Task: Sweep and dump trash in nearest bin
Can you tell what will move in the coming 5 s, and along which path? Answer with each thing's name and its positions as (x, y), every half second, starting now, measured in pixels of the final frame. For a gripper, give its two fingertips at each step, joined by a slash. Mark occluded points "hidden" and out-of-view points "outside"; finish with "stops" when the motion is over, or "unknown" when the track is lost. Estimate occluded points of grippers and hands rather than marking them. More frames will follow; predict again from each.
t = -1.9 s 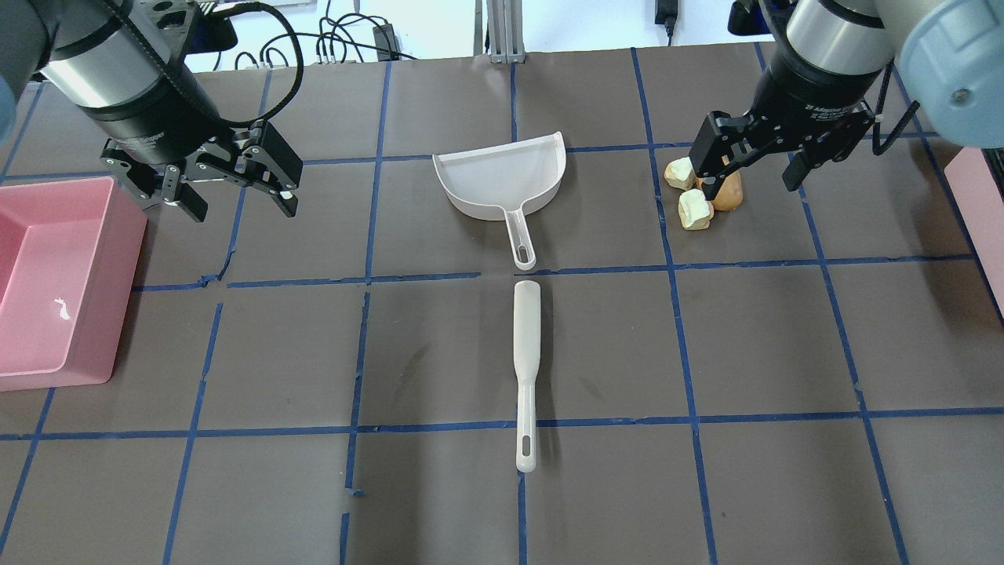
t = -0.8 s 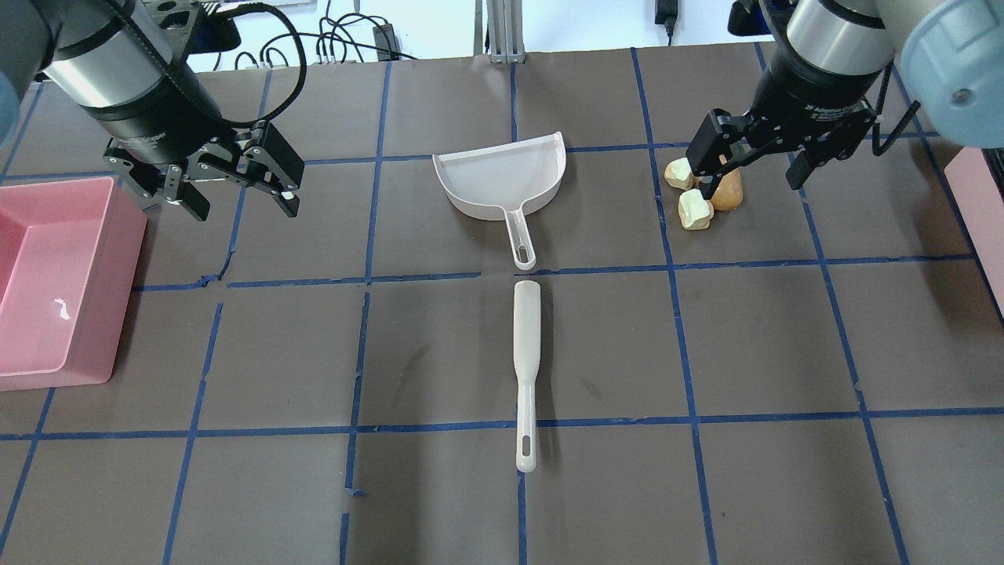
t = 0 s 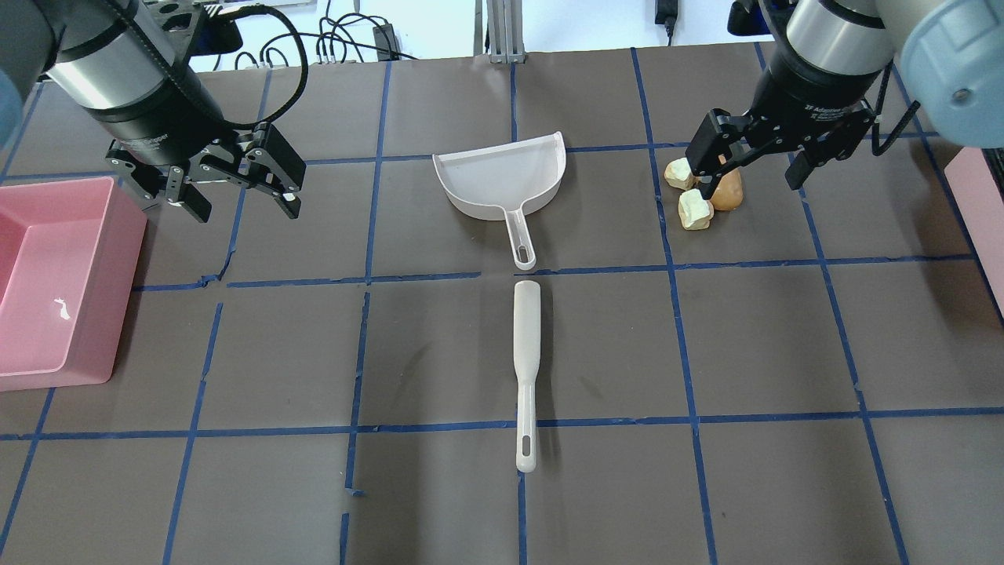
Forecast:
white hand brush: (527, 374) (527, 374) (527, 374) (527, 374) (527, 374) (527, 374) (527, 374) (527, 374) (535, 375) (530, 368) (512, 356)
robot's left gripper: (212, 213)/(294, 210) (214, 214)/(296, 210) (231, 222)/(313, 222) (242, 229)/(324, 228) (344, 306)/(423, 310) (442, 381)/(512, 393) (493, 407)/(556, 419) (500, 419)/(556, 432) (516, 423)/(539, 428) (520, 416)/(534, 420) (492, 421)/(507, 423)

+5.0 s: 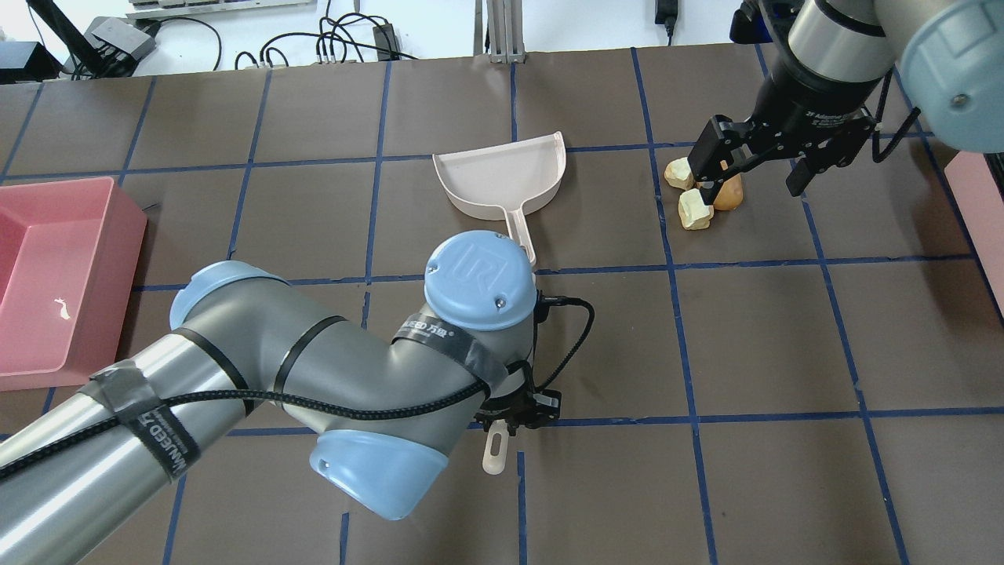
white hand brush: (511, 356) (440, 269) (348, 147) (334, 137) (328, 149) (328, 150) (328, 152) (328, 152) (328, 152) (331, 154) (383, 150)
white dustpan: (504, 188) (504, 188) (504, 188) (504, 188) (504, 188) (504, 188) (504, 188) (504, 188) (513, 176) (590, 155) (706, 154)
robot's left gripper: (491, 421)/(507, 423) (422, 331)/(440, 331) (328, 203)/(347, 203) (312, 199)/(331, 201) (308, 210)/(327, 211) (309, 211)/(327, 211) (310, 212)/(329, 212) (310, 213)/(329, 213) (310, 213)/(329, 213) (311, 214)/(330, 214) (341, 214)/(359, 212)
robot's right gripper: (707, 199)/(787, 192) (694, 188)/(772, 180) (590, 167)/(659, 159) (469, 193)/(527, 187) (486, 194)/(542, 185) (496, 223)/(551, 214) (490, 233)/(543, 225) (502, 236)/(537, 231) (520, 227)/(539, 225) (608, 196)/(629, 191) (817, 191)/(835, 180)

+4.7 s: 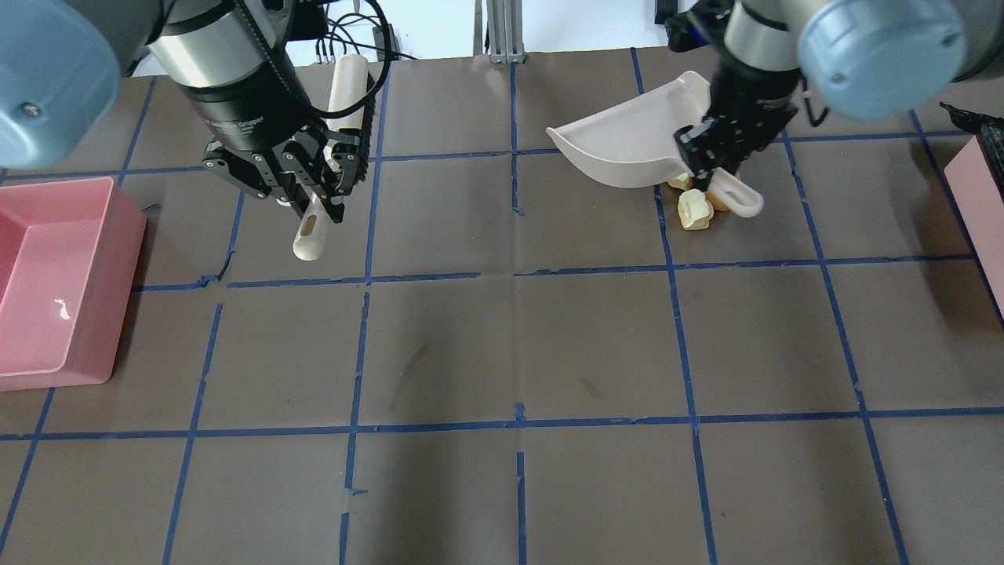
white hand brush: (333, 155) (428, 145) (519, 138) (579, 156) (639, 174) (674, 186) (682, 194) (712, 203) (751, 209) (758, 210) (716, 221)
white dustpan: (646, 143) (759, 164) (857, 184) (833, 189) (808, 195) (794, 198) (794, 198) (796, 197) (798, 195) (798, 192) (798, 177)
brown bread roll: (720, 184) (720, 184) (720, 184) hidden hidden hidden hidden hidden (798, 189) (803, 191) hidden
robot's left gripper: (317, 215)/(336, 214) (392, 209)/(409, 207) (530, 199)/(546, 198) (619, 199)/(634, 198) (656, 231)/(669, 229) (671, 245)/(684, 242) (680, 249)/(693, 246) (710, 264)/(723, 263) (732, 264)/(746, 266) (735, 267)/(749, 271) (695, 287)/(711, 291)
robot's right gripper: (704, 187)/(726, 179) (902, 194)/(915, 180) (975, 210)/(979, 194) (919, 224)/(922, 210) (883, 222)/(885, 208) (878, 222)/(880, 208) (877, 222)/(880, 208) (880, 221)/(882, 207) (882, 219)/(884, 205) (880, 217)/(882, 203) (875, 210)/(878, 196)

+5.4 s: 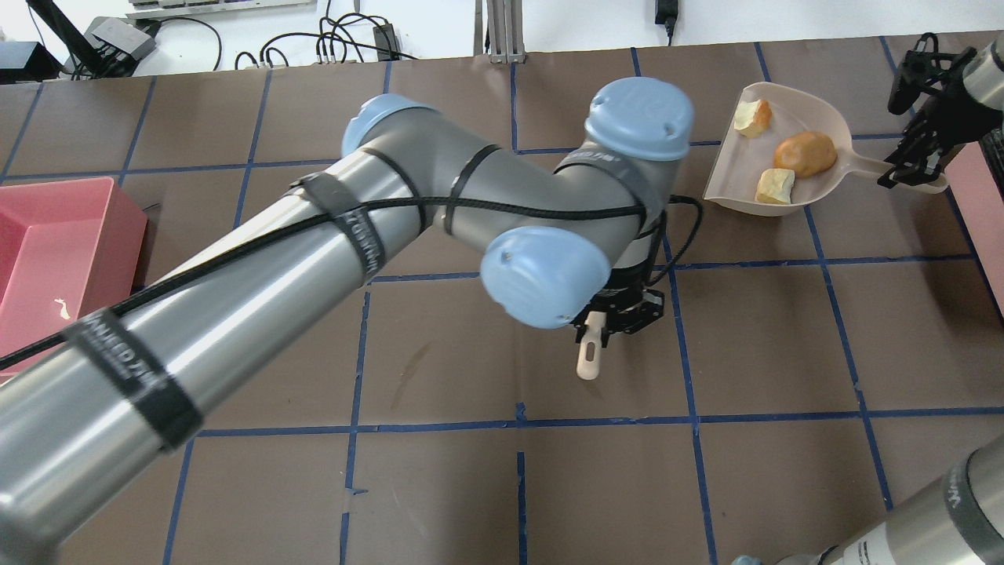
white hand brush: (607, 268) (539, 321) (513, 361) (511, 360) (512, 355) (514, 355) (517, 354) stops
white dustpan: (800, 152) (858, 130) (981, 133) hidden hidden hidden hidden hidden hidden hidden hidden
brown bread roll: (805, 154) (869, 136) (1002, 138) hidden hidden hidden hidden hidden hidden hidden hidden
pale bread chunk: (751, 118) (814, 92) (969, 88) hidden hidden hidden hidden hidden hidden hidden hidden
pale bread chunk: (775, 187) (831, 168) (969, 168) hidden hidden hidden hidden hidden hidden hidden hidden
robot's left gripper: (585, 337)/(601, 339) (516, 391)/(530, 392) (499, 414)/(513, 415) (502, 413)/(516, 413) (509, 402)/(523, 402) (510, 404)/(524, 404) (506, 404)/(528, 404) (492, 400)/(544, 399) (480, 350)/(542, 349) (421, 250)/(498, 251) (348, 179)/(428, 179)
robot's right gripper: (887, 184)/(891, 168) (997, 176)/outside outside outside outside outside outside outside outside outside outside

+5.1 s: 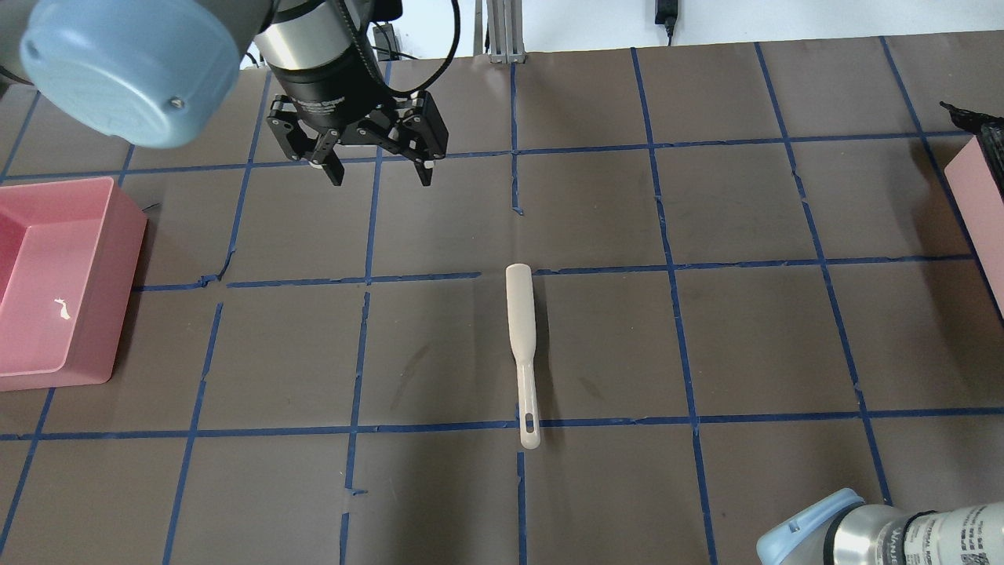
robot's left gripper: (329, 173)/(410, 174) (301, 170)/(383, 173) (297, 172)/(379, 176) stops

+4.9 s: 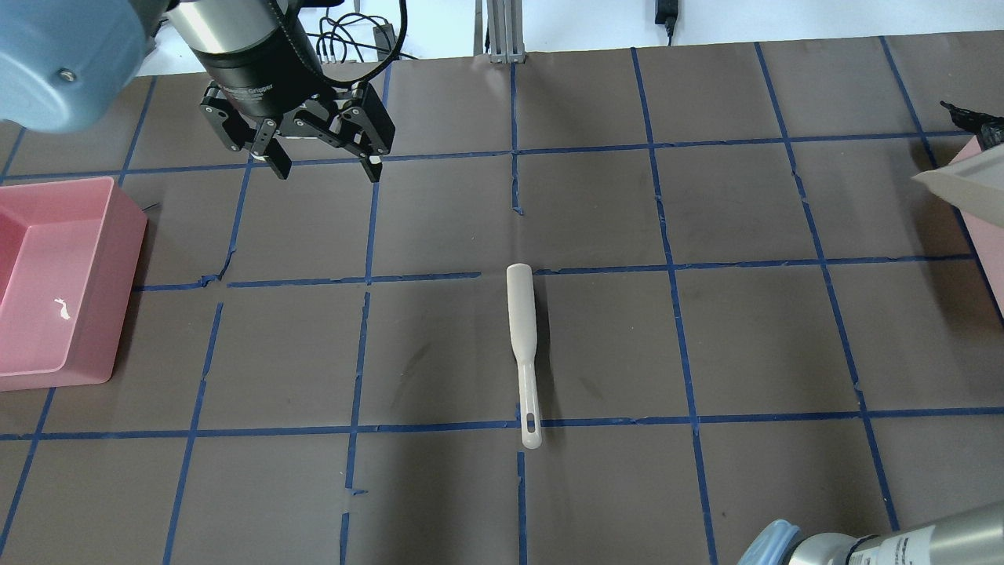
white dustpan: (998, 185) (841, 159) (690, 127) (599, 103) (537, 113) (511, 142) (511, 161) (511, 169) stops
robot's right gripper: outside (919, 208)/(934, 202) (745, 169)/(762, 166) (616, 143)/(636, 143) (523, 158)/(543, 159) (505, 188)/(524, 189) (508, 203)/(527, 203) (511, 211)/(530, 211) (501, 205)/(539, 205) (519, 170)/(576, 171) (575, 135)/(645, 137)

